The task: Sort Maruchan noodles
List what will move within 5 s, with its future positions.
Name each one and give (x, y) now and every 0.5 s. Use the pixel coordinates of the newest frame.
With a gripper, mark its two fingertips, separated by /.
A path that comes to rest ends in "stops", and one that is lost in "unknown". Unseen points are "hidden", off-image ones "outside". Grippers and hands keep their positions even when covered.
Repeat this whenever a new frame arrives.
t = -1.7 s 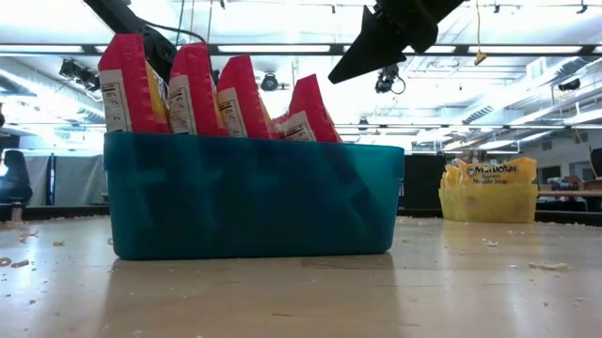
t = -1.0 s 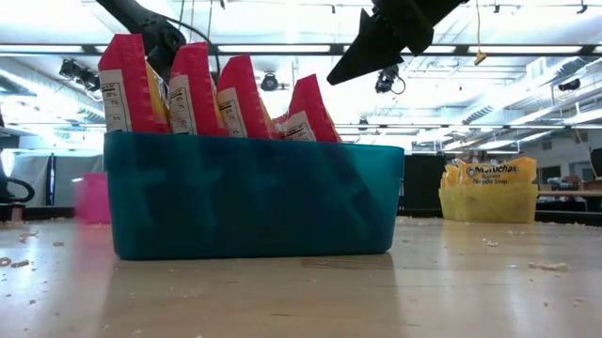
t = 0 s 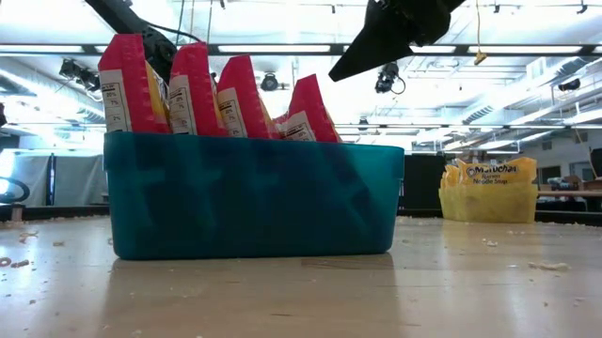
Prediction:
robot's left gripper: (200, 182)/(202, 182) (216, 182)/(213, 184) (201, 191)/(197, 199) (198, 181)/(195, 193) (193, 184)/(190, 196) (202, 158)/(204, 169) (200, 130)/(206, 127) (199, 138)/(197, 129) (233, 139)/(232, 129) (253, 187)/(260, 178) (258, 222)/(269, 213)
robot's right gripper: (332, 77)/(334, 75) (337, 68)/(338, 68) (341, 66)/(341, 66) (336, 76)/(341, 78) (324, 96)/(331, 97) (320, 130)/(328, 129) (333, 200)/(333, 190) (337, 215)/(337, 208) (322, 205)/(322, 205) (313, 197)/(312, 196) (312, 197)/(312, 196)

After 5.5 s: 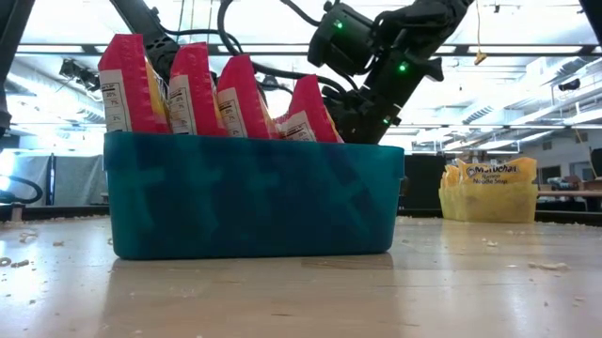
light blue ramen packet: hidden hidden hidden hidden hidden hidden hidden hidden hidden (598, 210) (585, 213)
robot's left gripper: (259, 222)/(271, 205) (267, 216)/(272, 210) (222, 146)/(222, 146) (194, 141)/(194, 141) (196, 166)/(196, 166) (201, 166)/(198, 170) (187, 113)/(184, 125) outside outside outside outside
robot's right gripper: (316, 195)/(315, 194) (312, 188)/(309, 183) (325, 93)/(324, 87) (358, 99)/(356, 93) (380, 106)/(376, 100) (377, 97)/(372, 94) (376, 63)/(369, 60) outside outside outside outside

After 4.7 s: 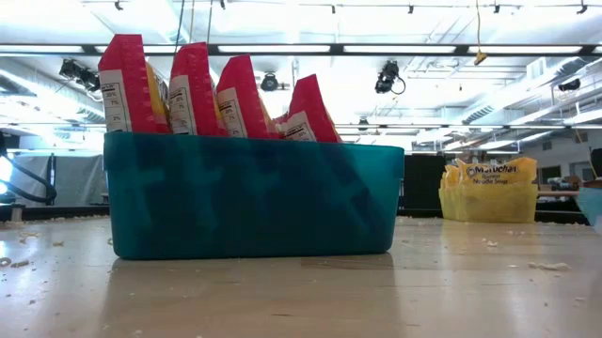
teal plastic bin: (253, 197) (253, 197) (253, 197) (248, 197) (243, 197) (240, 197) (240, 197) (235, 197) stops
red ramen packet: (139, 137) (139, 137) (139, 137) (136, 136) (133, 136) (132, 135) (132, 135) (128, 134) stops
red ramen packet: (203, 143) (203, 143) (203, 143) (200, 142) (197, 142) (196, 142) (196, 142) (192, 141) stops
red ramen packet: (322, 160) (322, 160) (322, 160) (318, 160) (315, 160) (313, 160) stops
light blue ramen packet: (598, 210) (576, 215) (553, 219) (510, 218) (466, 217) (440, 216) (440, 216) (437, 215) (420, 194) (393, 158) (372, 130)
robot's left gripper: outside outside (266, 8)/outside outside outside outside outside outside (211, 14)/outside (213, 55)/(218, 32) (301, 110)/(315, 90)
robot's right gripper: outside outside outside (535, 140)/(513, 127) (529, 102)/(507, 104) (488, 162)/(477, 169) (379, 165)/(364, 176) (393, 225)/(378, 231) (388, 191)/(387, 191) (377, 127)/(377, 127) (361, 88)/(361, 88)

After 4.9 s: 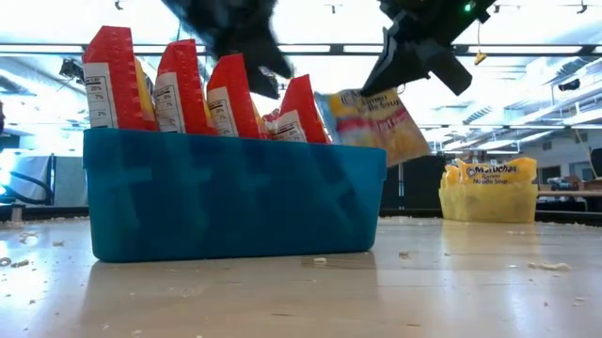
light blue ramen packet: (372, 130) (376, 132) (354, 127) (298, 113) hidden hidden hidden hidden hidden hidden hidden
robot's left gripper: (275, 108)/(288, 90) (336, 138)/(345, 112) (352, 138)/(363, 115) (314, 123)/(316, 117) (190, 114)/(191, 116) (198, 156)/(198, 157) (227, 175)/(226, 176) (212, 180)/(216, 181) (193, 180)/(200, 182) (160, 185)/(171, 189) (123, 171)/(142, 181)
robot's right gripper: (365, 96)/(365, 96) (364, 95)/(364, 95) (351, 91)/(351, 91) (355, 24)/(352, 22) (418, 73)/(410, 76) (412, 80)/(405, 85) (423, 72)/(413, 81) (416, 76)/(407, 84) (417, 75)/(407, 84) (404, 74)/(396, 84) (409, 82)/(398, 93)

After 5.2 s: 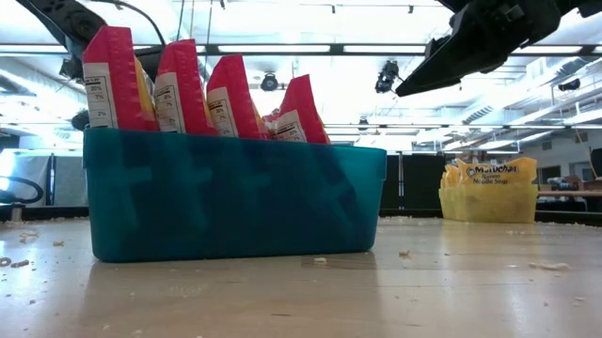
light blue ramen packet: hidden hidden hidden hidden hidden (550, 217) (402, 211) (388, 210) hidden hidden hidden
robot's left gripper: (123, 167)/(144, 177) (132, 140)/(158, 143) (168, 79)/(180, 60) outside (193, 8)/outside (196, 10)/outside (200, 35)/outside (183, 25)/outside (138, 43)/(147, 6) (213, 115)/(229, 97) (236, 176)/(241, 166)
robot's right gripper: (409, 83)/(397, 93) (427, 83)/(401, 84) (558, 91)/(489, 92) outside outside outside (341, 155)/(351, 154) (391, 172)/(400, 171) (420, 220)/(410, 212) (340, 149)/(339, 145) (354, 127)/(359, 130)

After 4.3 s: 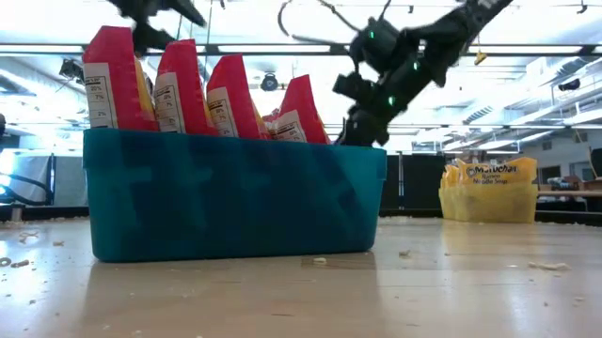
robot's left gripper: (192, 63)/(204, 37) (239, 156)/(252, 142) (248, 182)/(246, 176) (234, 217)/(234, 211) (244, 223)/(246, 221) (222, 155)/(222, 155) (154, 91)/(154, 91) (140, 156)/(140, 156) (133, 173)/(135, 174) (139, 164)/(152, 167) (189, 172)/(205, 171)
robot's right gripper: (328, 166)/(328, 160) (356, 125)/(356, 128) (348, 135)/(357, 143) (346, 143)/(356, 154) (351, 132)/(354, 138) (378, 65)/(380, 69) (370, 75)/(370, 79) (372, 63)/(376, 70) (371, 63)/(376, 71) (364, 72)/(366, 83) (358, 85)/(359, 94)

